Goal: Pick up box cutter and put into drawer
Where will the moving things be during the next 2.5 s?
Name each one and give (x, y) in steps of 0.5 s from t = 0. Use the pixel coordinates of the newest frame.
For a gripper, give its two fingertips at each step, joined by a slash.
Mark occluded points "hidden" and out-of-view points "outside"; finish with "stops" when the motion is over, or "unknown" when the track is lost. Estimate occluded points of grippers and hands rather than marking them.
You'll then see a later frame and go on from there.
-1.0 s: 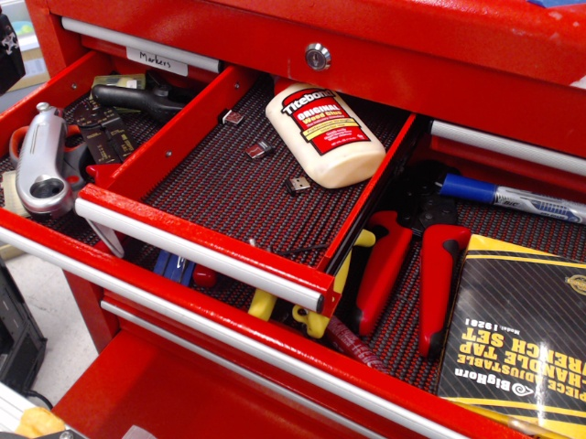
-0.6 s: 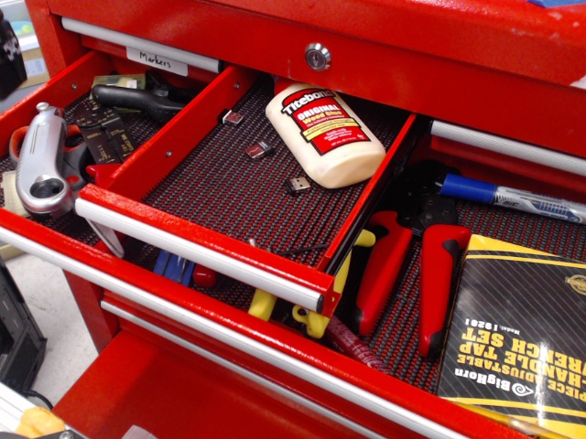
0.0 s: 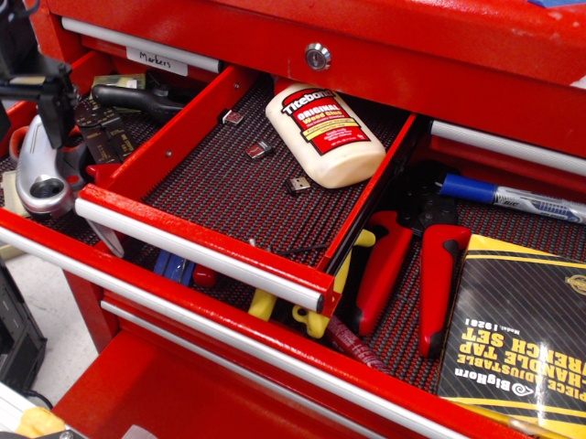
silver box cutter: (43, 163) (28, 169) (53, 156) (123, 79) (229, 139) (251, 187)
black robot gripper: (1, 145)/(58, 148) (2, 161)/(57, 167) (26, 159)/(83, 158) (83, 90)/(149, 84) (184, 148)/(251, 137) (182, 148)/(261, 138)

